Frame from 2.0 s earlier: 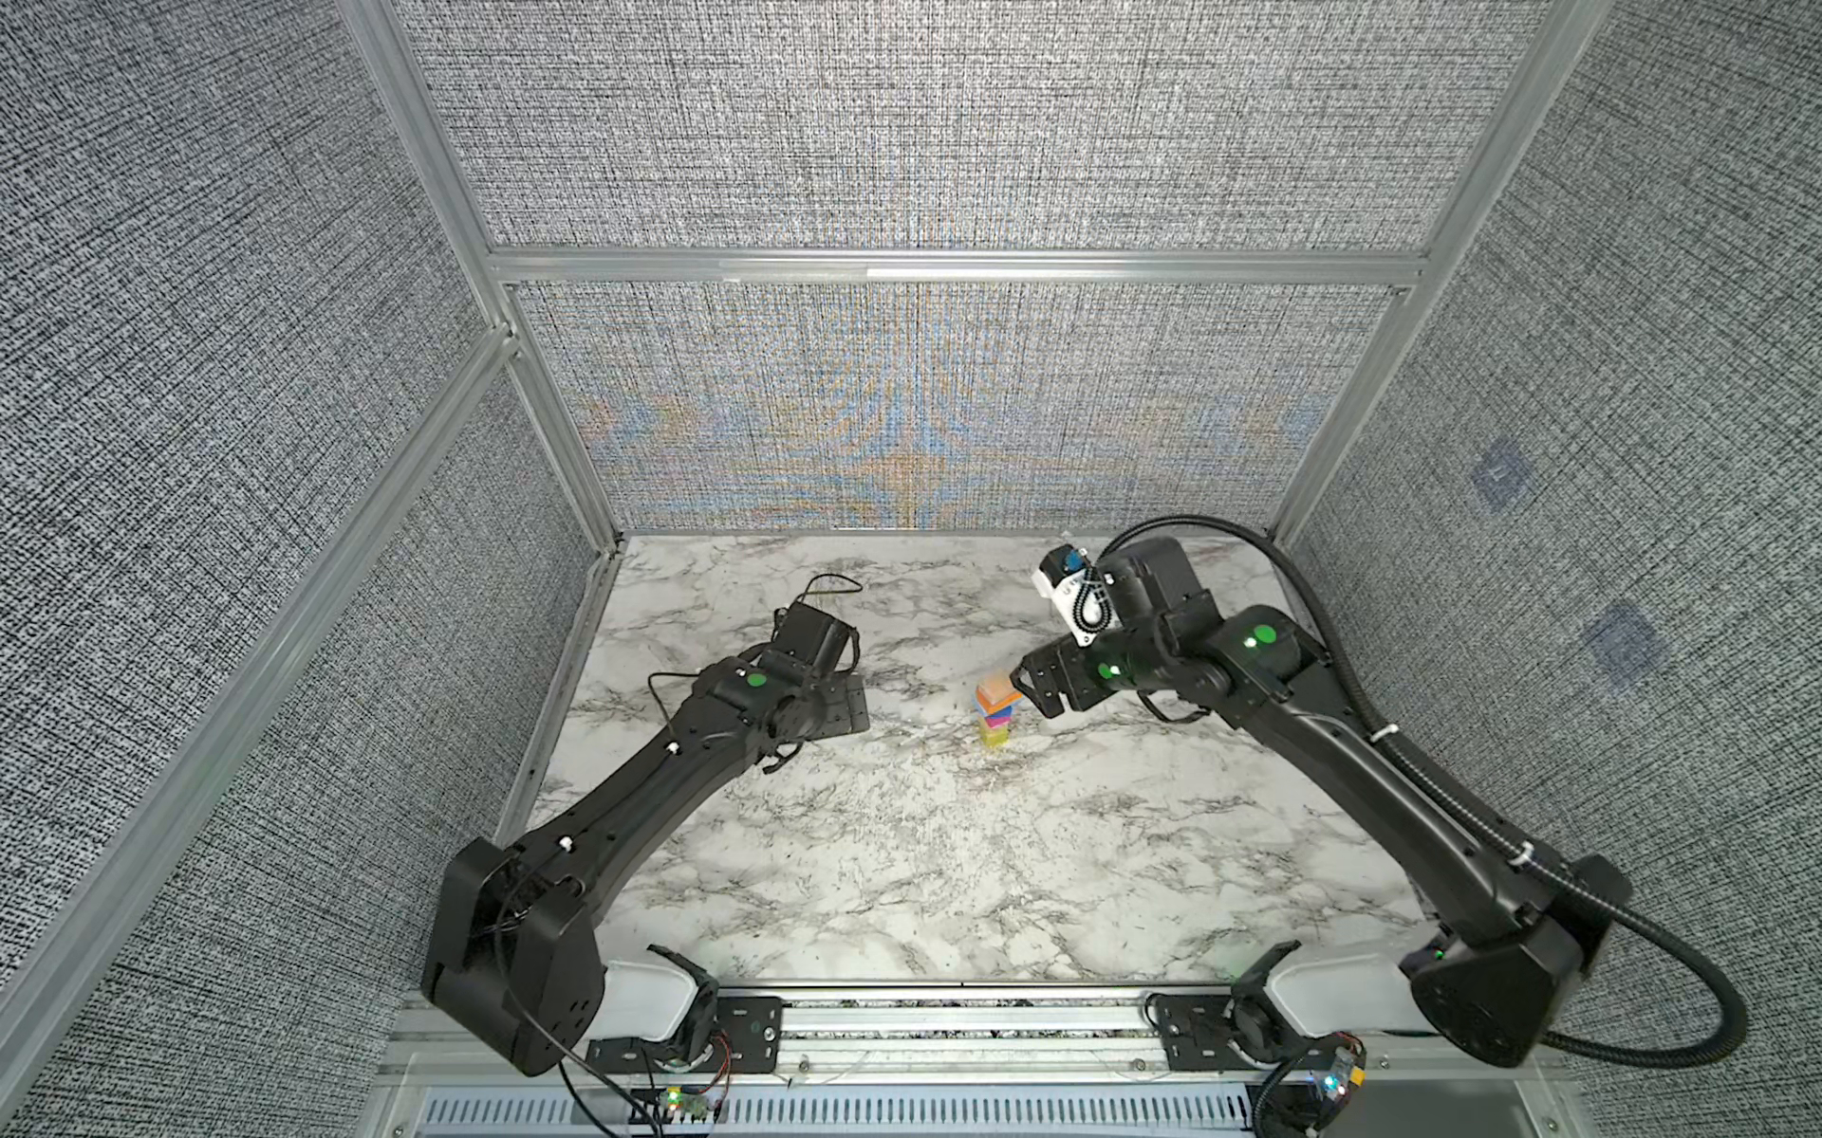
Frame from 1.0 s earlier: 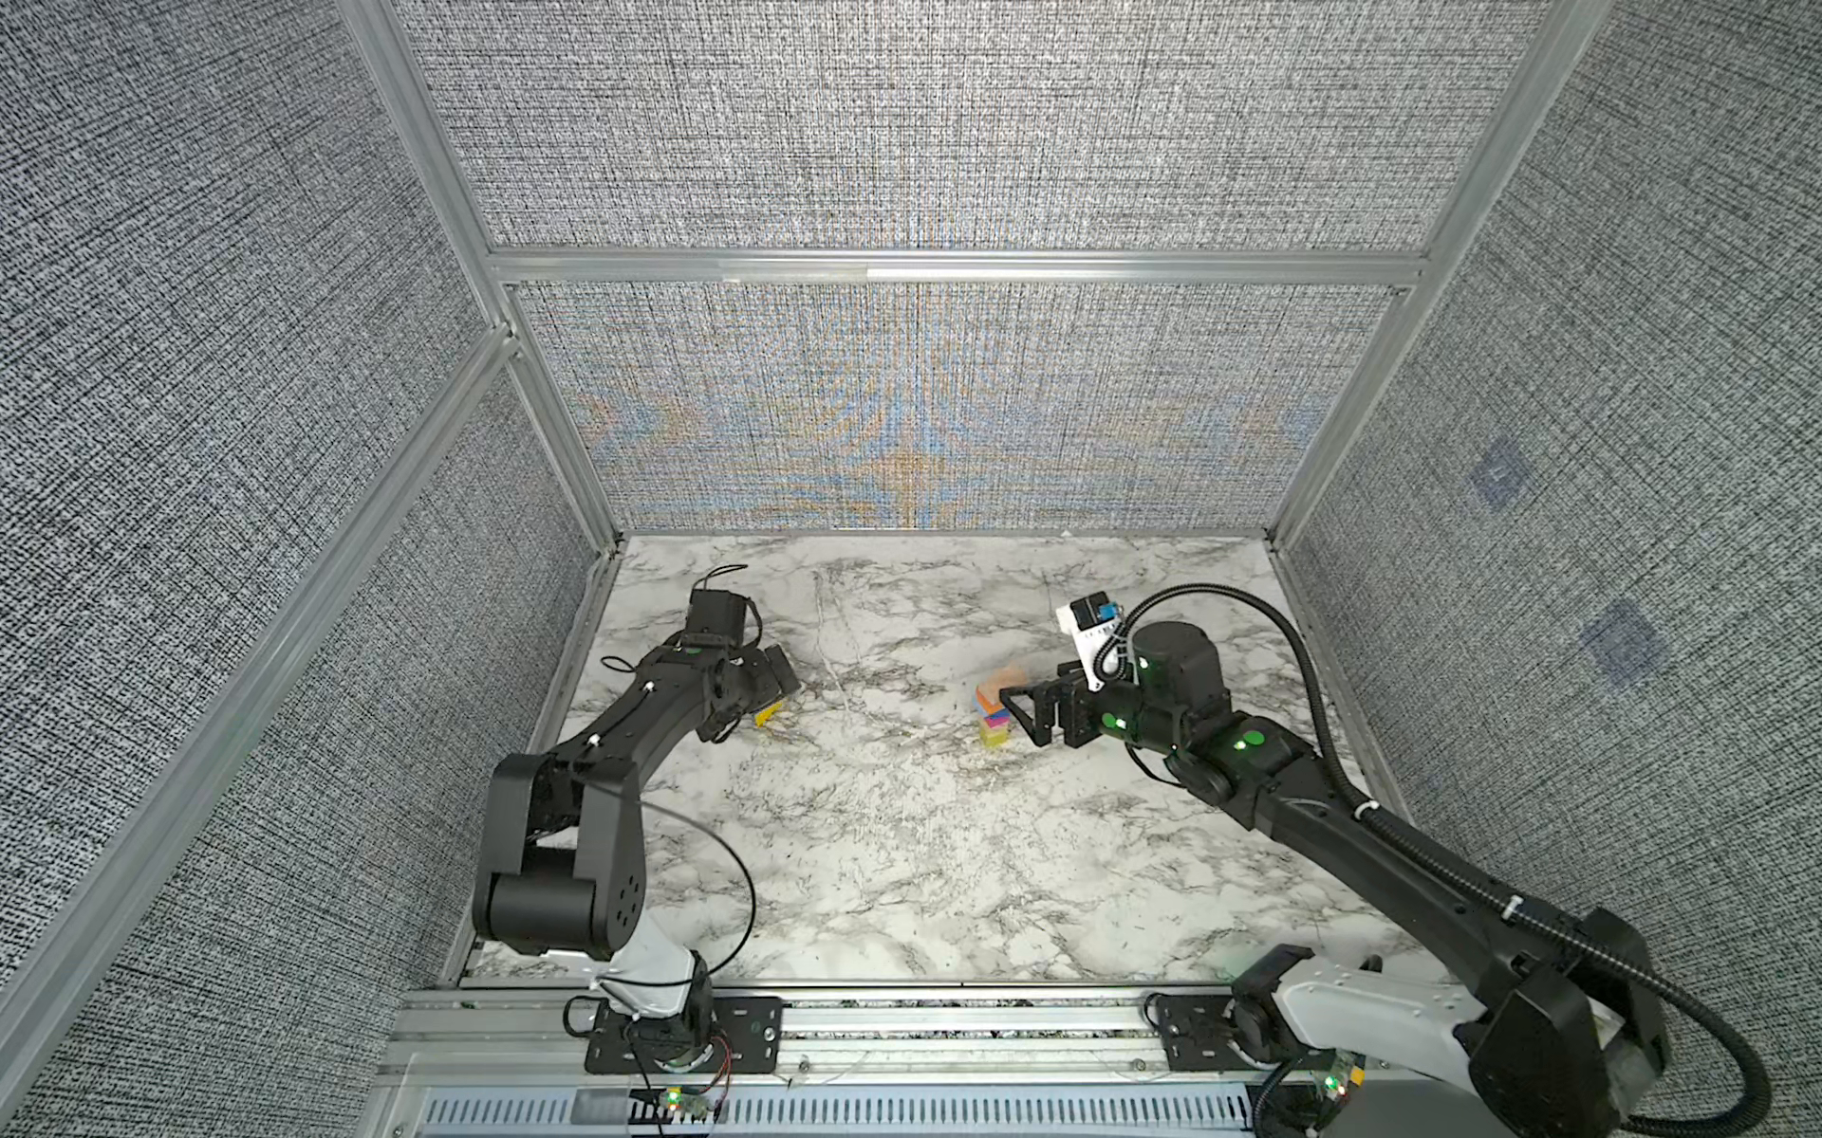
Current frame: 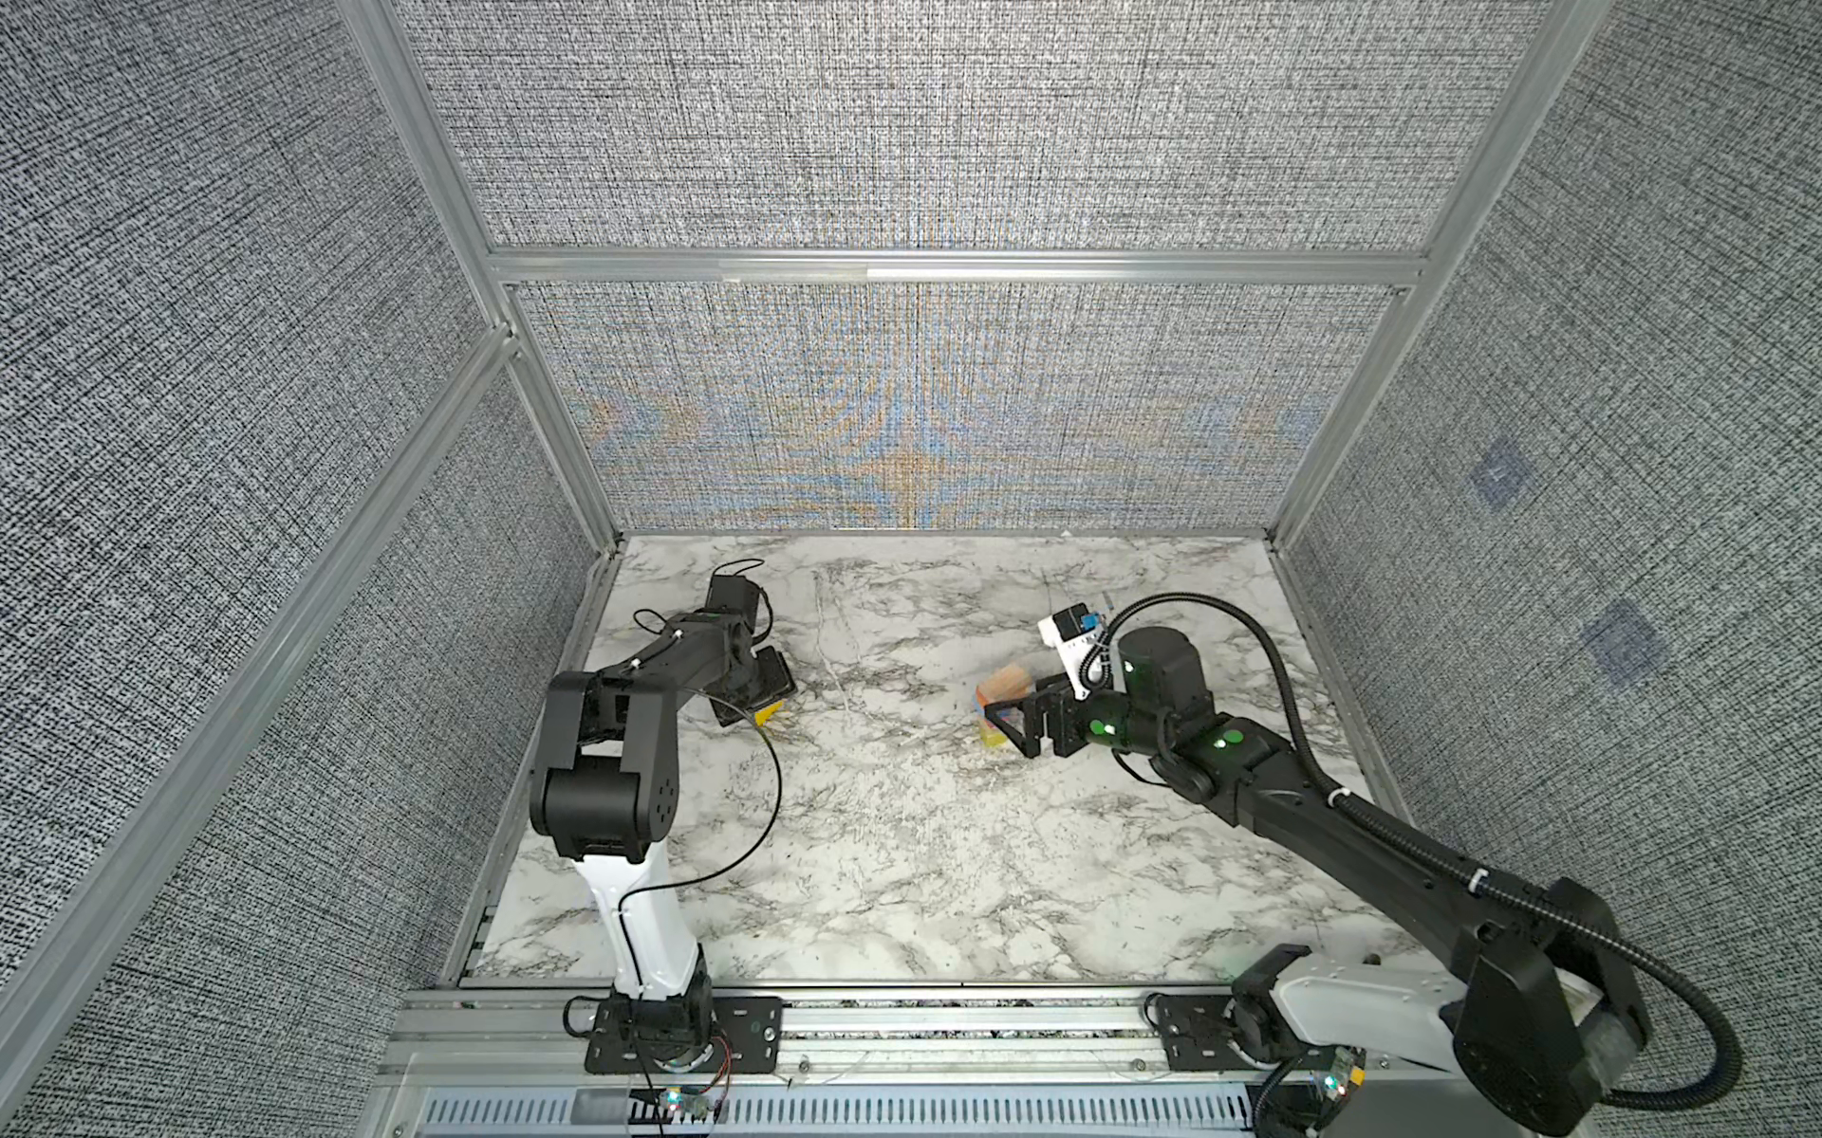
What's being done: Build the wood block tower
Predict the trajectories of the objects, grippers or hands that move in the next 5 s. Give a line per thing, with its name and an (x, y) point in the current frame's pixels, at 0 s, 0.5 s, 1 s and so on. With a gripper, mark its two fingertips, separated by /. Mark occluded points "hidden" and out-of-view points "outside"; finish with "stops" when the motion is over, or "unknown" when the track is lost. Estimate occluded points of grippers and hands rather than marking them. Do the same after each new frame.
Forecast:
robot's left gripper: (746, 713)/(787, 693) (770, 707)/(794, 695) (763, 707)/(792, 696) (764, 708)/(786, 701) (763, 696)/(783, 693) (773, 702)/(792, 706) (778, 700)/(796, 709) (780, 693)/(812, 710) (763, 706)/(807, 713) (770, 722)/(808, 715) (778, 714)/(805, 705)

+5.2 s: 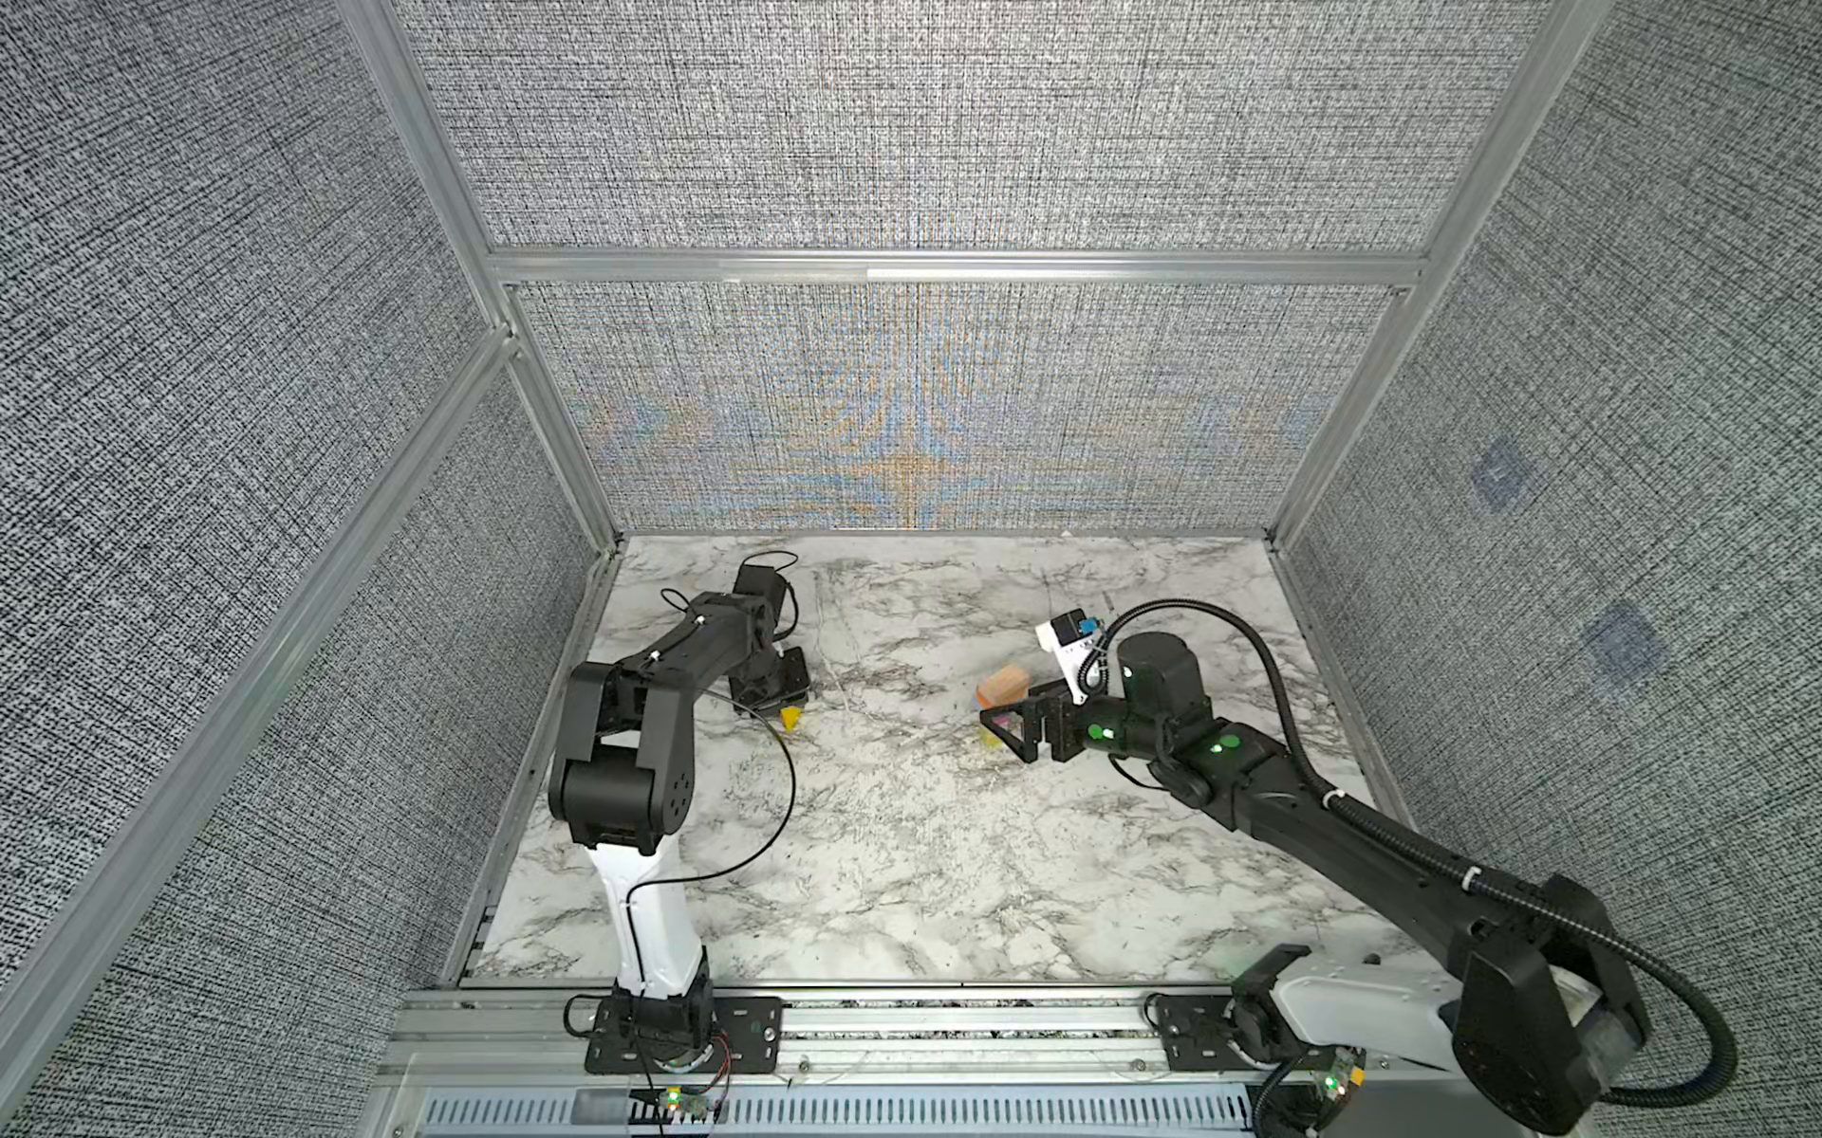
robot's left gripper: (780, 712)/(803, 704) (780, 706)/(806, 697) (779, 710)/(805, 701) (775, 708)/(793, 703) (773, 687)/(790, 690) (766, 692)/(781, 699) (773, 696)/(788, 704) (780, 697)/(801, 708) (789, 694)/(816, 708) (786, 666)/(836, 676) (730, 716)/(804, 697)
robot's right gripper: (982, 716)/(1027, 695) (981, 717)/(1026, 696) (981, 717)/(1026, 696) (980, 718)/(1025, 698) (979, 719)/(1024, 699) (978, 719)/(1023, 698) (978, 718)/(1023, 698) (979, 717)/(1023, 696) (979, 717)/(1024, 696) (989, 682)/(1041, 666) (941, 633)/(1001, 621)

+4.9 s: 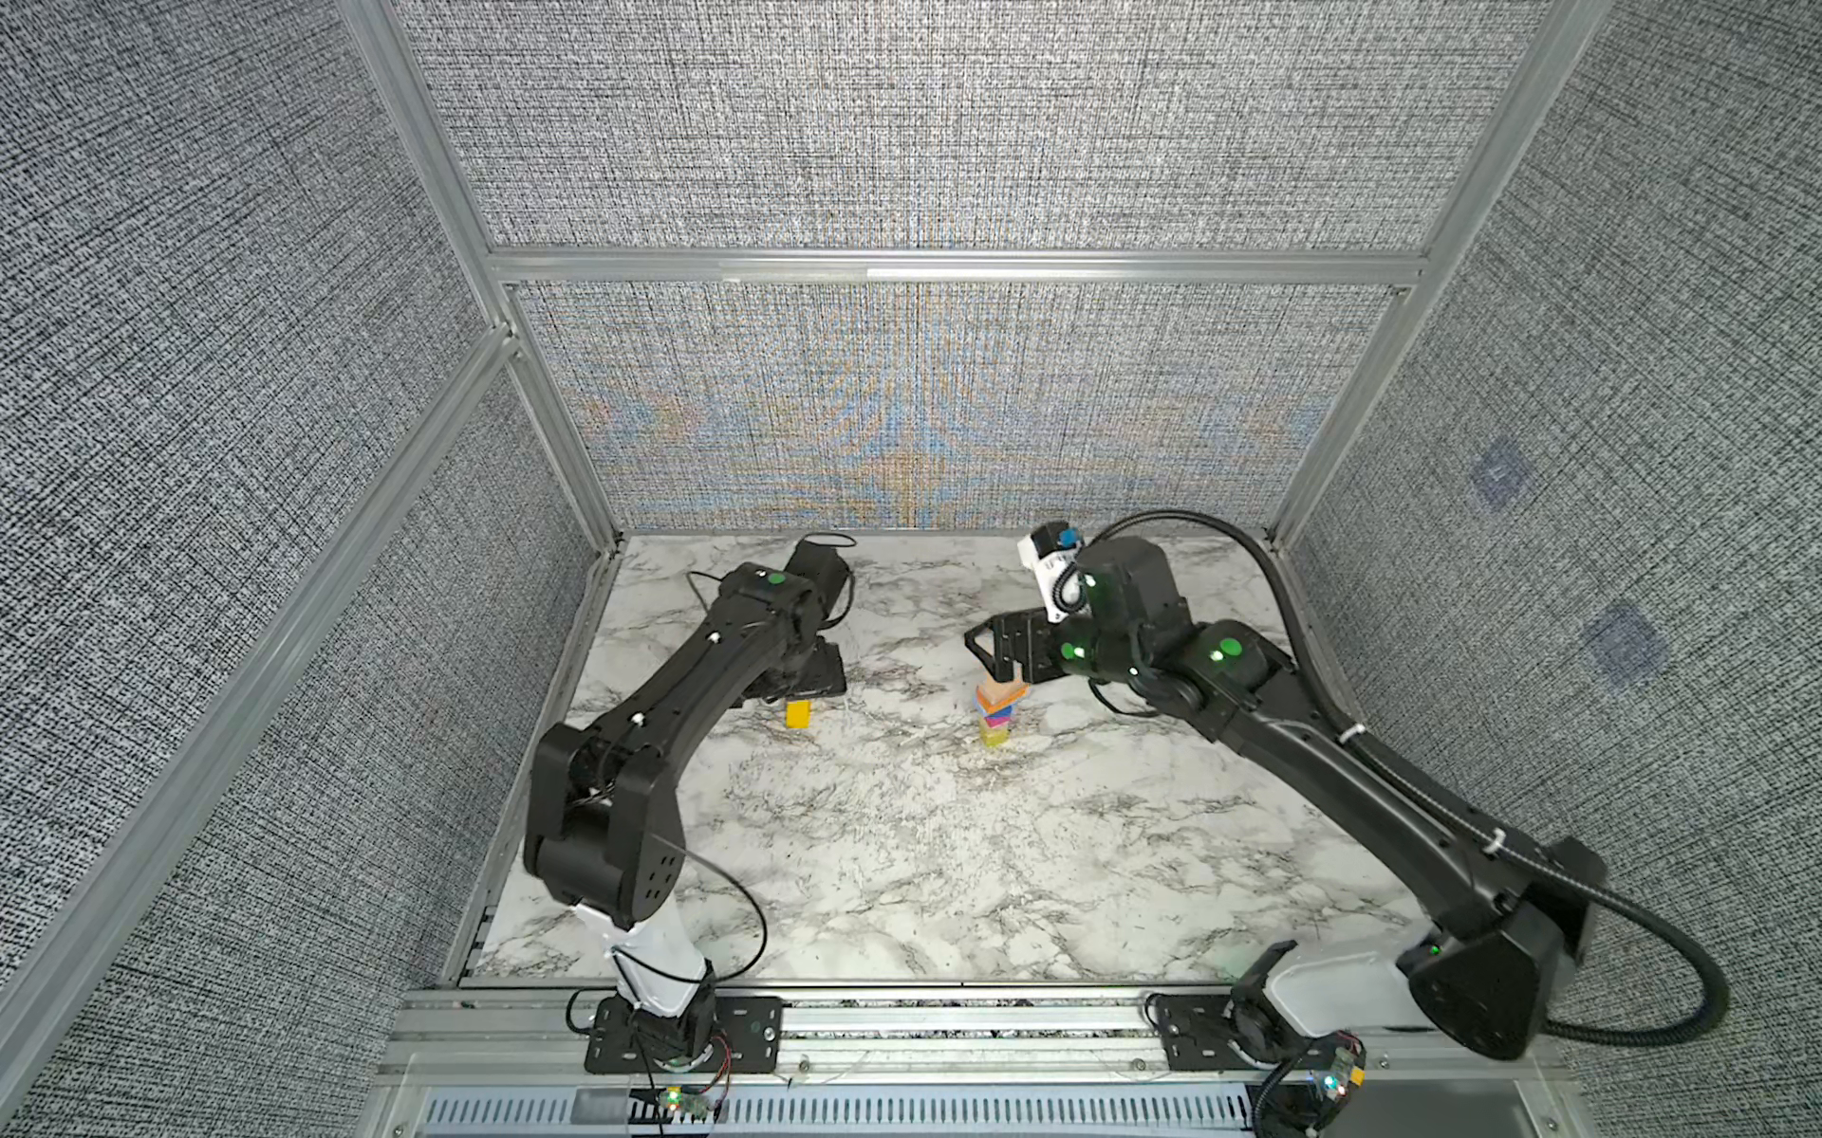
yellow wood block: (800, 708) (800, 708) (800, 708) (800, 708) hidden hidden hidden hidden (902, 681) (918, 768) (889, 815)
robot's left gripper: (742, 699)/(817, 689) (703, 767)/(775, 734) (673, 825)/(740, 780) (678, 826)/(744, 782) (679, 826)/(746, 783) (679, 826)/(745, 783) (682, 825)/(749, 783) (722, 778)/(789, 745) (764, 723)/(829, 695) (778, 729)/(842, 704) (737, 774)/(802, 739)
robot's right gripper: (966, 639)/(1024, 627) (842, 640)/(904, 626) (791, 662)/(840, 656) (783, 685)/(827, 681) (786, 696)/(822, 694) (799, 704)/(822, 701) (811, 703)/(830, 699) (854, 648)/(874, 643) (926, 666)/(942, 653) (952, 790)/(963, 772) (875, 828)/(885, 810)

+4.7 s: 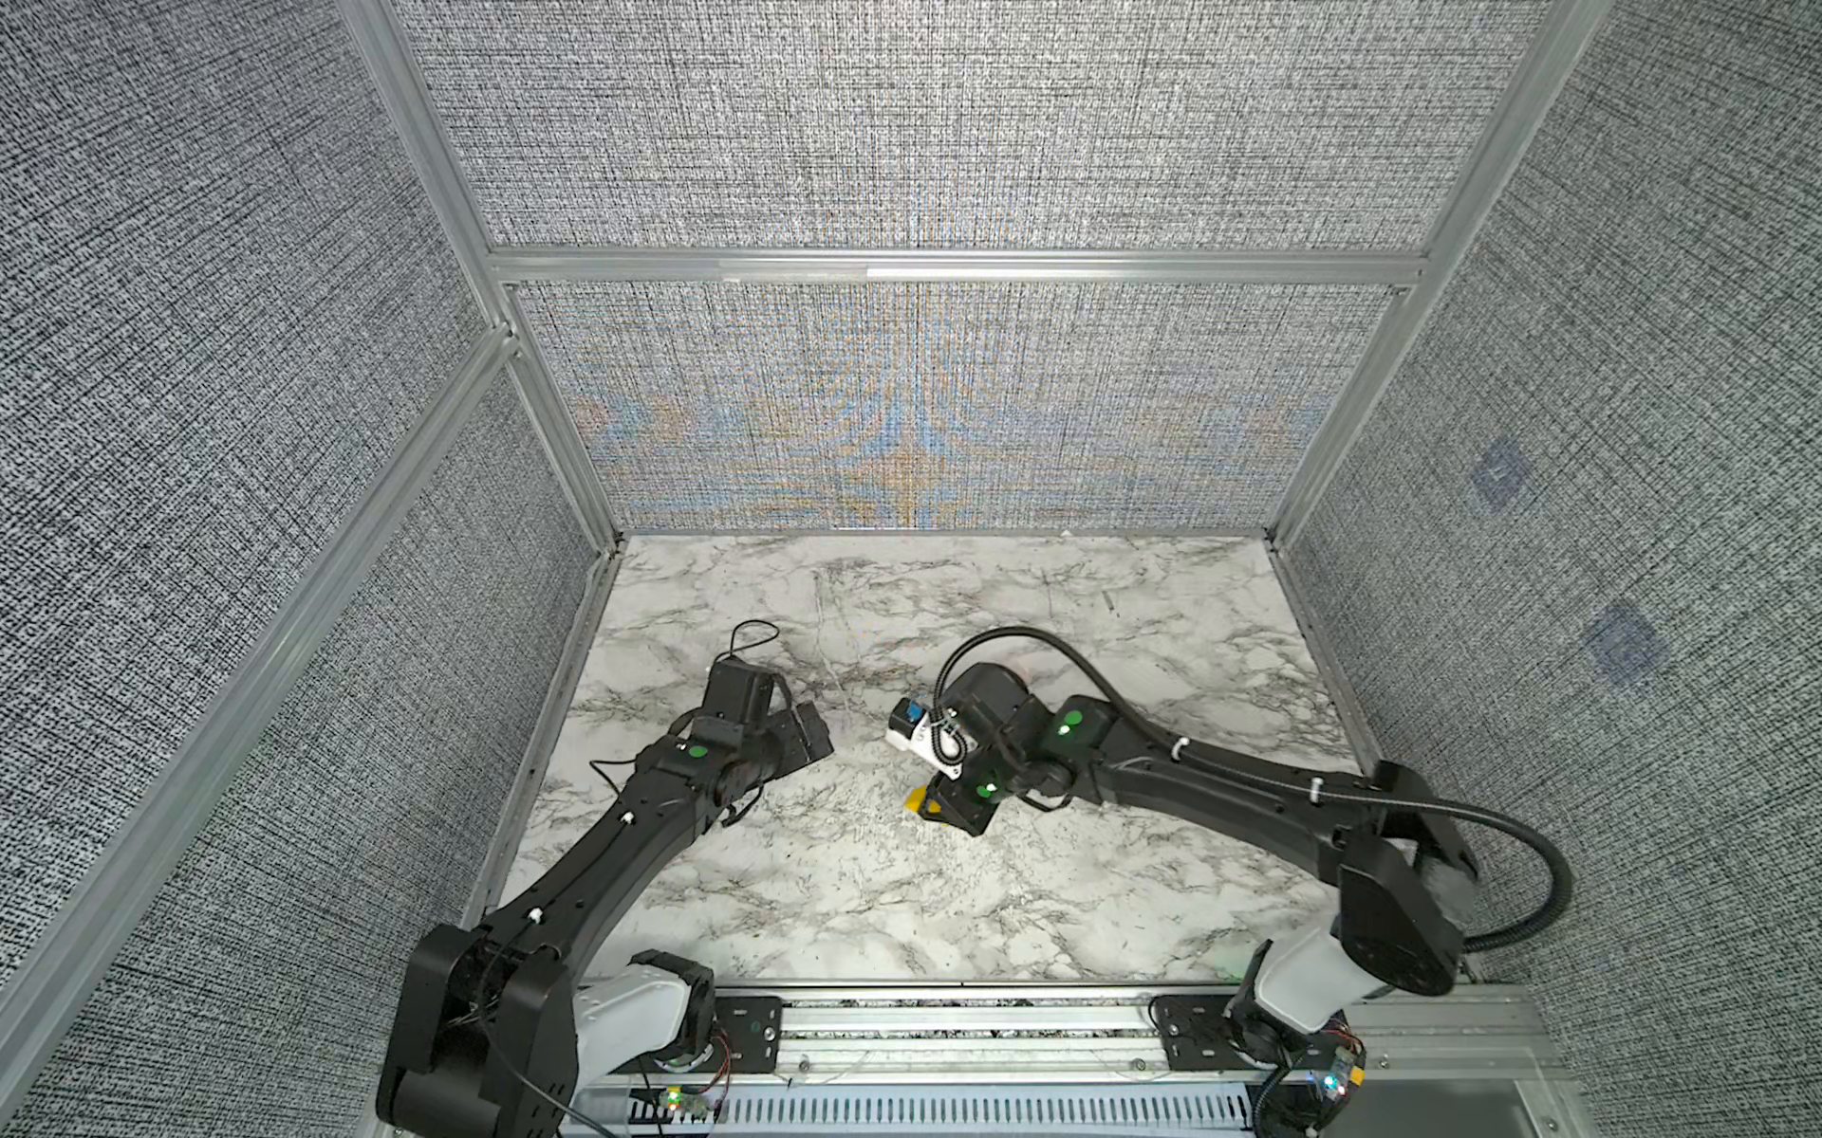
yellow wood block: (925, 802) (868, 822) stops
robot's left gripper: (761, 760)/(825, 730) (721, 786)/(786, 748) (711, 789)/(776, 750) (707, 791)/(774, 753) (722, 795)/(789, 759) (742, 766)/(811, 741) (769, 712)/(834, 743) (811, 772)/(843, 835) (841, 783)/(856, 844) (857, 791)/(868, 840) (866, 788)/(875, 828)
robot's right gripper: (923, 811)/(934, 794) (867, 828)/(878, 809) (881, 842)/(890, 817) (892, 838)/(901, 809) (883, 859)/(896, 817) (893, 821)/(912, 782) (918, 780)/(945, 748) (990, 718)/(1021, 700) (1008, 705)/(1039, 693) (1022, 712)/(1053, 704) (1019, 717)/(1049, 708)

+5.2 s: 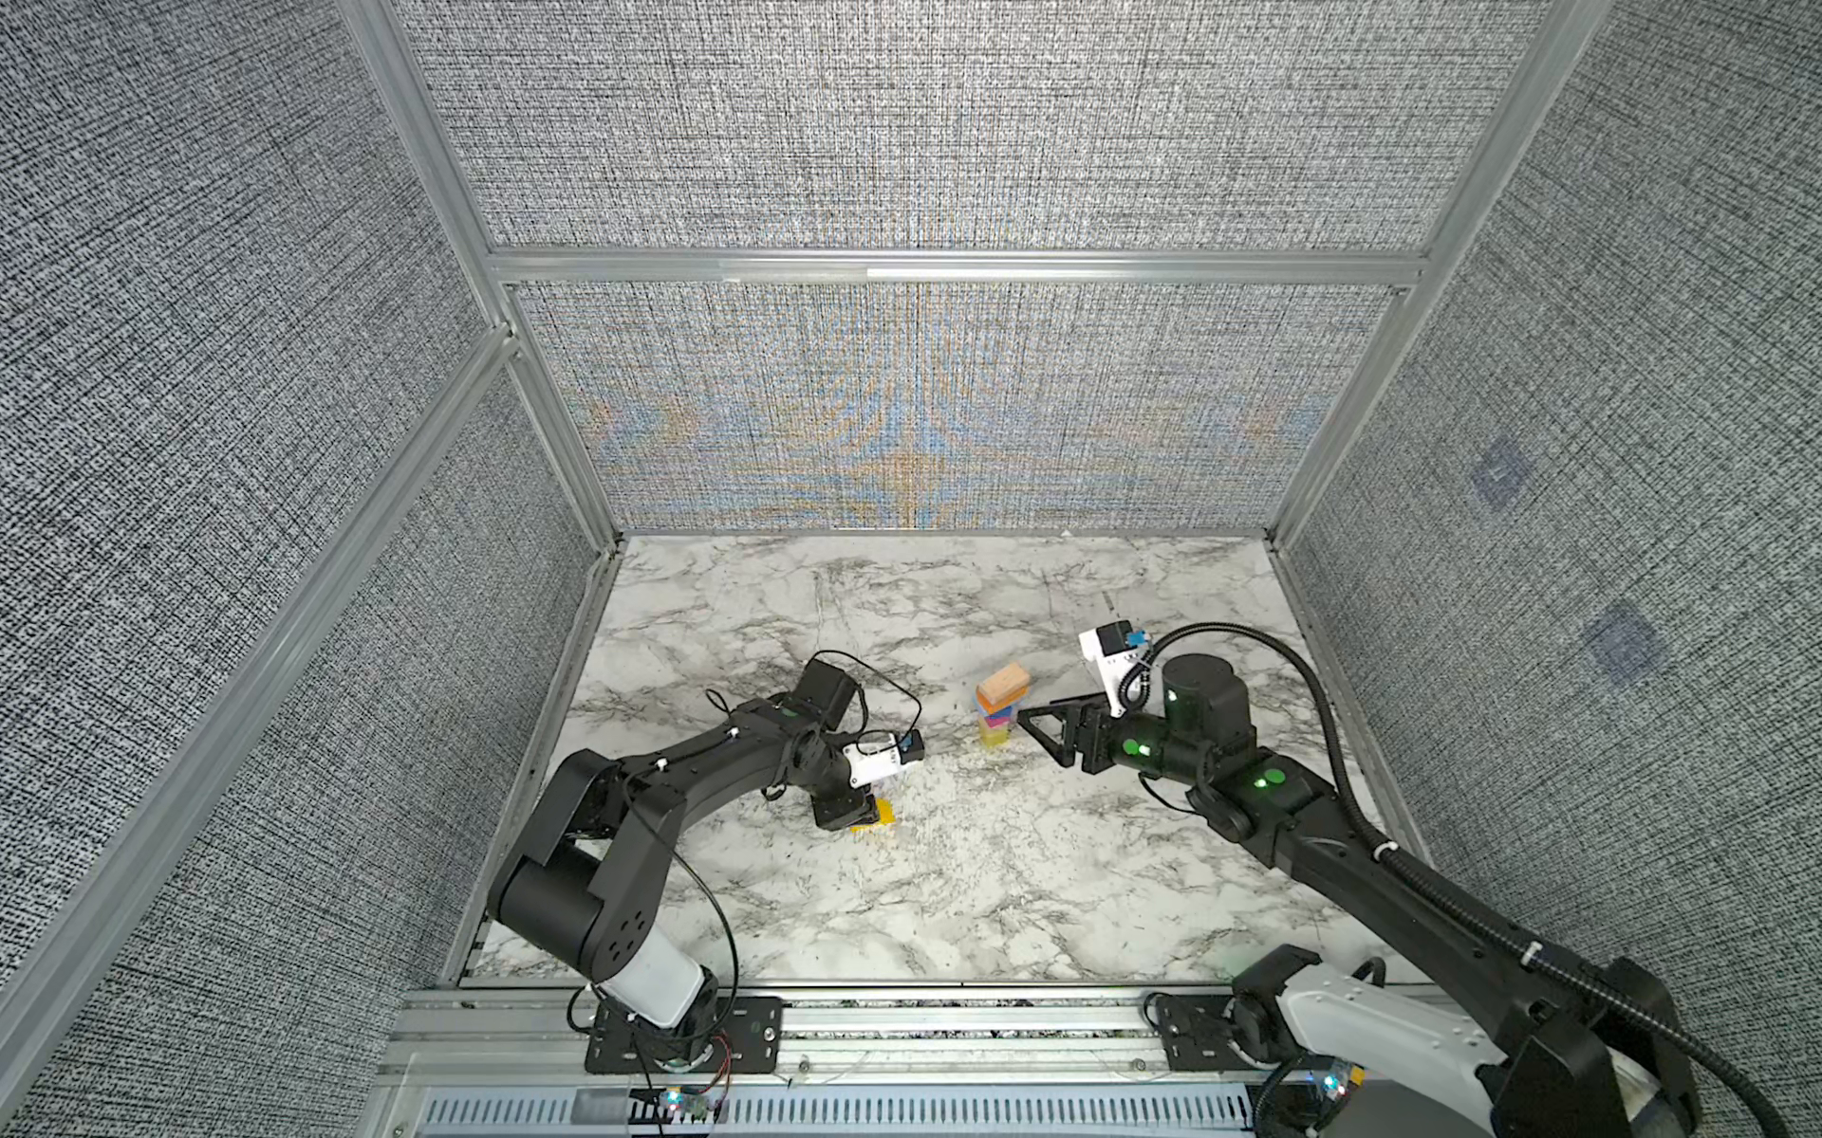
yellow wood block: (871, 814) (874, 802) (891, 750) (912, 699) (951, 661) (999, 654) (1008, 652) (1005, 660) stops
robot's left gripper: (867, 788)/(875, 821) (874, 788)/(876, 800) (889, 741)/(894, 757) (910, 674)/(916, 692) (954, 640)/(961, 657) (997, 632)/(1007, 648) (1009, 635)/(1021, 651) (1006, 646)/(1019, 663) stops
robot's right gripper: (1019, 716)/(1049, 707) (1015, 719)/(1046, 712) (1037, 708)/(1069, 703) (1050, 703)/(1084, 702) (1058, 701)/(1092, 702) stops

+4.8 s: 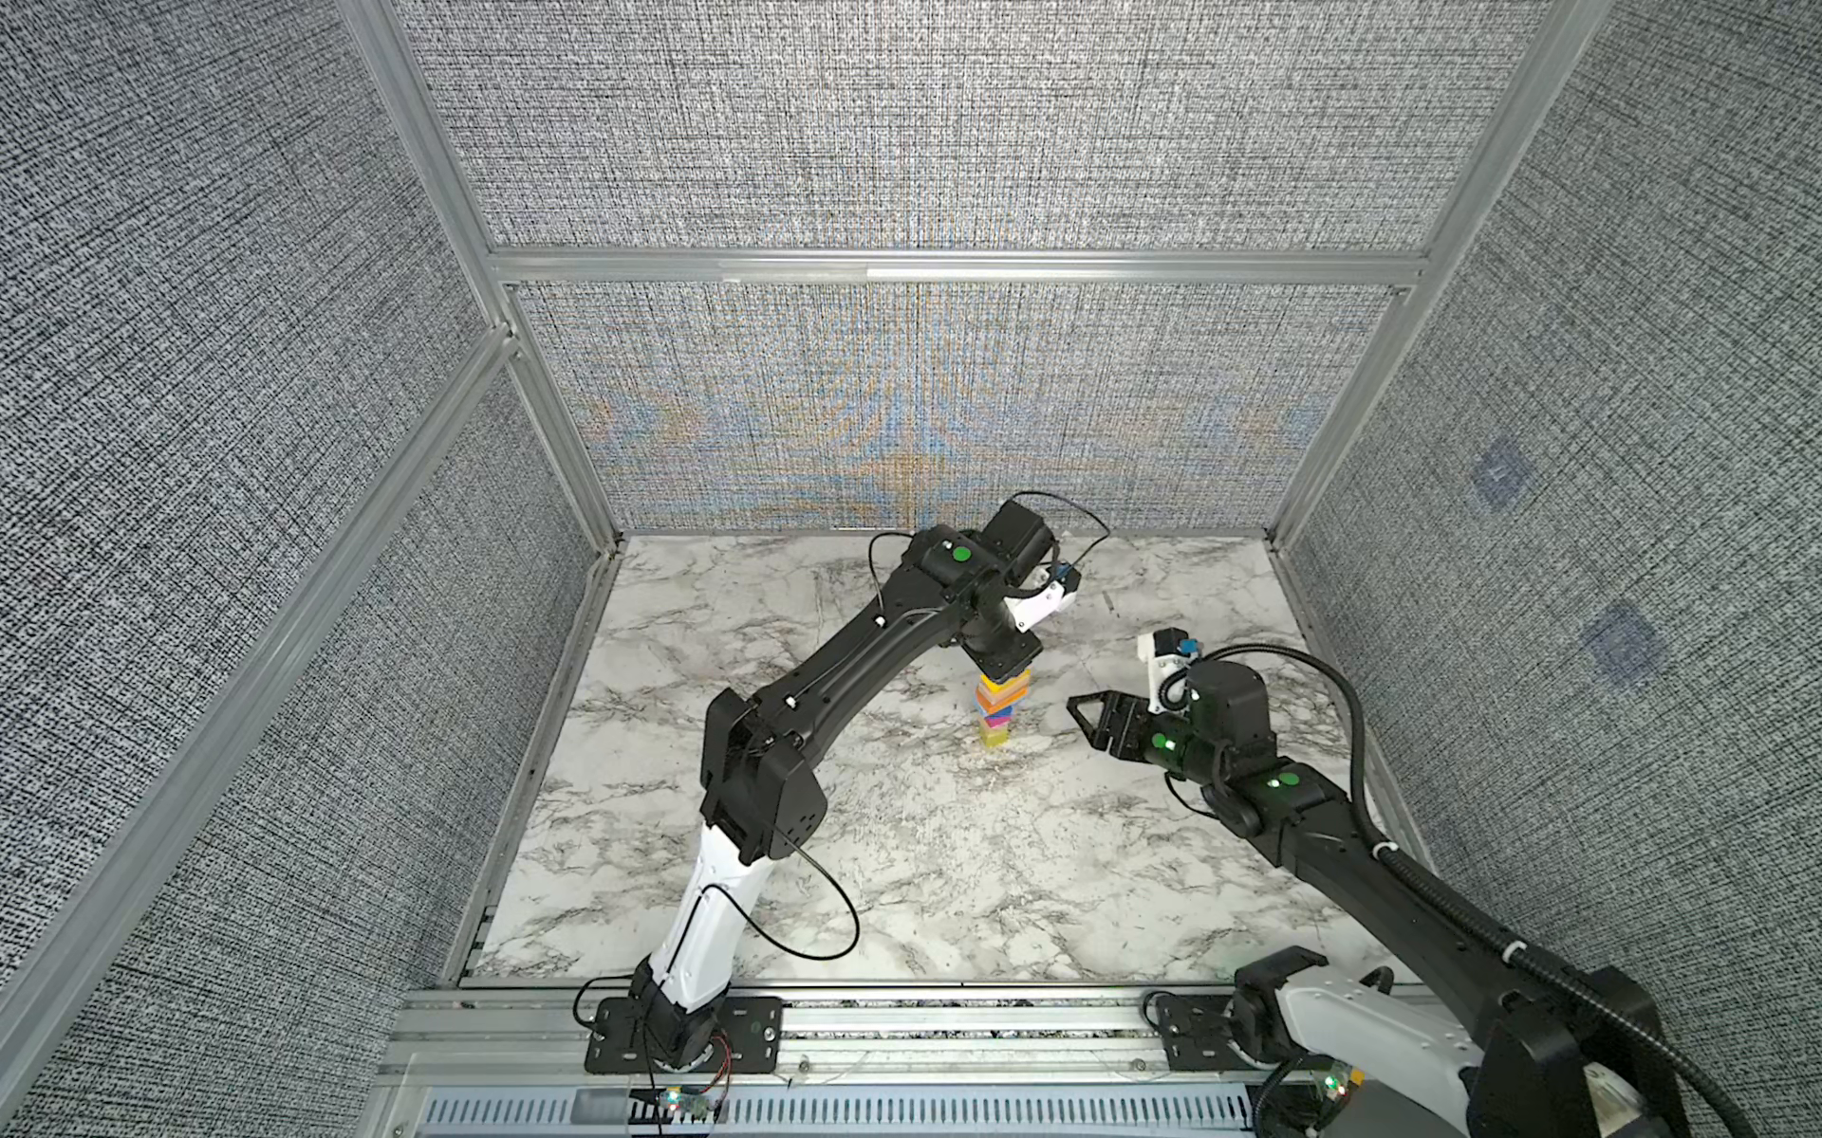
robot's left gripper: (1004, 654)/(1018, 670) (1001, 654)/(1016, 670) (1003, 656)/(1018, 671) (1003, 656)/(1018, 671) (999, 655)/(1019, 675) (984, 640)/(1034, 690) (950, 616)/(1005, 673) (811, 641)/(879, 685) (674, 690)/(752, 690) (648, 695)/(723, 682) (649, 719)/(721, 705)
robot's right gripper: (1069, 702)/(1104, 710) (1069, 702)/(1104, 710) (1069, 702)/(1104, 710) (1070, 702)/(1105, 710) (1070, 701)/(1105, 709) (1070, 702)/(1105, 710) (1079, 693)/(1114, 699) (1109, 640)/(1158, 647) (1138, 688)/(1214, 689) (1129, 708)/(1202, 699) (1125, 716)/(1198, 703)

